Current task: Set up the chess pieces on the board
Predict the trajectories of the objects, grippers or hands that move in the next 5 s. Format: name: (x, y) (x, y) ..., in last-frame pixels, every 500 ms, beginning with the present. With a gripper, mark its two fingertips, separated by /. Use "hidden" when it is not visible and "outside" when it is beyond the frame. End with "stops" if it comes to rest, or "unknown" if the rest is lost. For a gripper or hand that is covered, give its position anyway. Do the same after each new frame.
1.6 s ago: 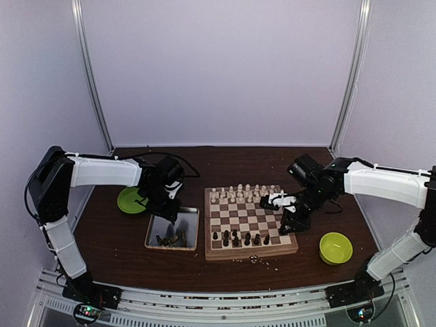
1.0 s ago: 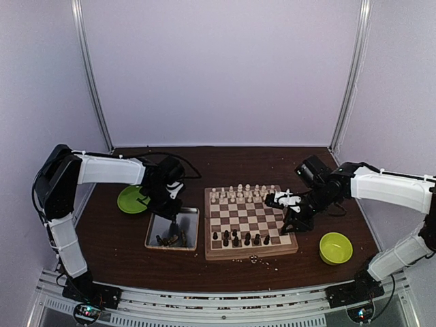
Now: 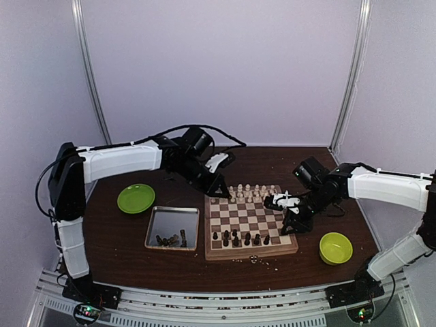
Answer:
black pawn: hidden hidden hidden (243, 221) (243, 221) (243, 221) (243, 223) (245, 230) (245, 233) stops
robot's left gripper: (227, 196)/(228, 197) (241, 217)/(243, 218) (240, 219)/(244, 223) (206, 180)/(214, 184) (177, 197)/(184, 199) (177, 197)/(185, 198) (177, 199)/(184, 201) (176, 202)/(183, 203) (176, 203)/(183, 204) (175, 205)/(183, 206) (167, 226)/(174, 229)
robot's right gripper: (283, 232)/(284, 224) (284, 231)/(286, 222) (284, 228)/(285, 219) (263, 213)/(265, 204) (246, 222)/(248, 212) (244, 221)/(245, 216) (245, 223)/(245, 221) (246, 230)/(246, 228) (246, 233)/(246, 230) (247, 234)/(247, 229) (258, 216)/(258, 210)

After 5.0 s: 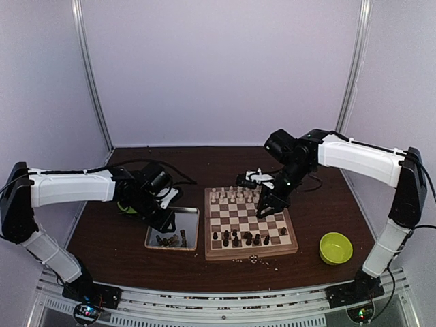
robot's left gripper: (167, 227)/(174, 230) (171, 231)/(178, 234) (174, 230)/(181, 233) (170, 232)/(177, 237) (162, 238)/(167, 243) (165, 238)/(166, 239) (173, 223)/(174, 224) (183, 207)/(184, 208) (214, 226)/(215, 227) (216, 239)/(217, 240) (215, 242)/(216, 244)
robot's right gripper: (258, 217)/(259, 210) (269, 221)/(270, 215) (269, 218)/(270, 211) (269, 218)/(271, 211) (269, 218)/(271, 211) (268, 220)/(270, 213) (249, 214)/(250, 208) (233, 204)/(235, 199) (278, 201)/(281, 196) (282, 202)/(285, 196) (282, 203)/(285, 197)

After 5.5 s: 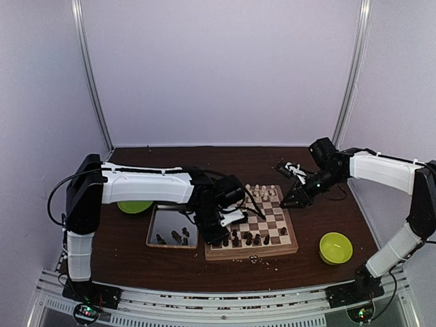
black knight: (176, 236) (176, 236) (176, 236) (176, 236) (176, 236) (177, 237) hidden hidden hidden (224, 202) (224, 201)
robot's left gripper: (216, 242)/(217, 245) (215, 235)/(218, 240) (168, 215)/(176, 217) (172, 235)/(180, 234) (175, 239)/(183, 237) (173, 236)/(180, 236) (170, 234)/(173, 235) (191, 212)/(194, 214) (219, 202)/(221, 204) stops
robot's right gripper: (281, 206)/(284, 200) (281, 206)/(284, 201) (282, 207)/(285, 202) (282, 207)/(285, 202) (282, 209)/(284, 203) (282, 211)/(284, 206) (280, 210)/(283, 205) (254, 188)/(256, 186) (227, 205)/(229, 206) (224, 204)/(226, 205) (226, 198)/(228, 200)

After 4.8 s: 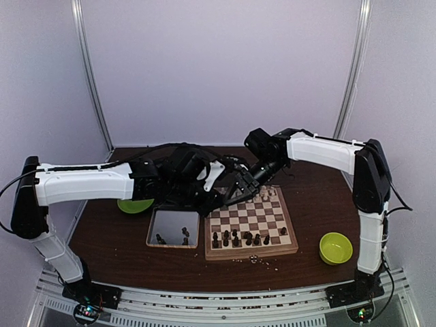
black knight: (224, 202) (225, 201) (225, 201) (231, 199) (260, 206) (279, 222) (278, 238) stops
robot's left gripper: (220, 202)/(223, 204) (223, 205)/(225, 207) (222, 203)/(225, 206) (217, 200)/(225, 206) (183, 187)/(201, 197) (181, 187)/(199, 195) (180, 190)/(198, 197) (180, 192)/(198, 199) (180, 195)/(197, 202) (171, 221)/(182, 226) (157, 225)/(165, 228)
robot's right gripper: (225, 202)/(227, 204) (226, 195)/(228, 197) (224, 197)/(226, 198) (226, 200)/(226, 200) (274, 193)/(274, 191) (284, 230)/(284, 228) (278, 237)/(278, 235) (277, 238)/(277, 235) (276, 237)/(276, 228) (282, 222)/(284, 212) (282, 223)/(284, 214)

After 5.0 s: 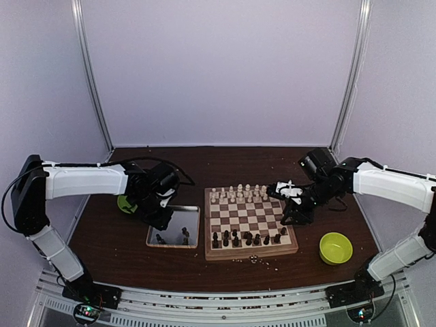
black pawn: (159, 238) (159, 238) (160, 238) (168, 234) hidden (233, 215) (229, 219) stops
robot's left gripper: (158, 224)/(166, 228) (155, 234)/(162, 237) (159, 236)/(161, 237) (167, 228)/(169, 229) (200, 198)/(201, 198) (231, 212)/(232, 213) (228, 218)/(230, 219) (221, 211)/(227, 216) (175, 194)/(184, 196) stops
robot's right gripper: (282, 223)/(284, 214) (282, 224)/(284, 214) (281, 224)/(283, 215) (281, 226)/(283, 217) (281, 226)/(283, 218) (282, 225)/(284, 216) (282, 225)/(284, 216) (277, 213)/(279, 204) (244, 208)/(246, 199) (230, 222)/(233, 213) (228, 221)/(229, 216)

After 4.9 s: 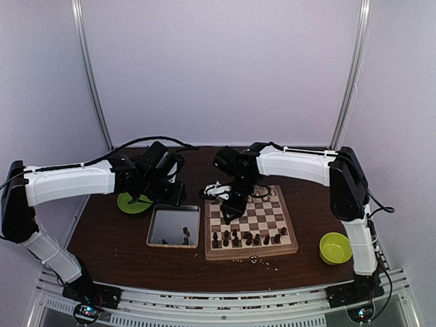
black pawn: (228, 221) (231, 221) (249, 222) (257, 227) (256, 231) stops
robot's left gripper: (176, 196)/(186, 197) (178, 198)/(187, 199) (179, 200)/(188, 202) (180, 200)/(189, 202) (181, 202)/(190, 203) (180, 204)/(189, 206) (167, 228)/(175, 232) (178, 240)/(187, 243) (182, 241)/(190, 243) (181, 245)/(187, 247) (179, 245)/(182, 246)
robot's right gripper: (227, 221)/(229, 214) (229, 220)/(230, 218) (258, 214)/(259, 212) (257, 228)/(258, 226) (256, 231)/(257, 229) (255, 234)/(256, 228) (266, 218)/(268, 211) (270, 224)/(272, 218) stops

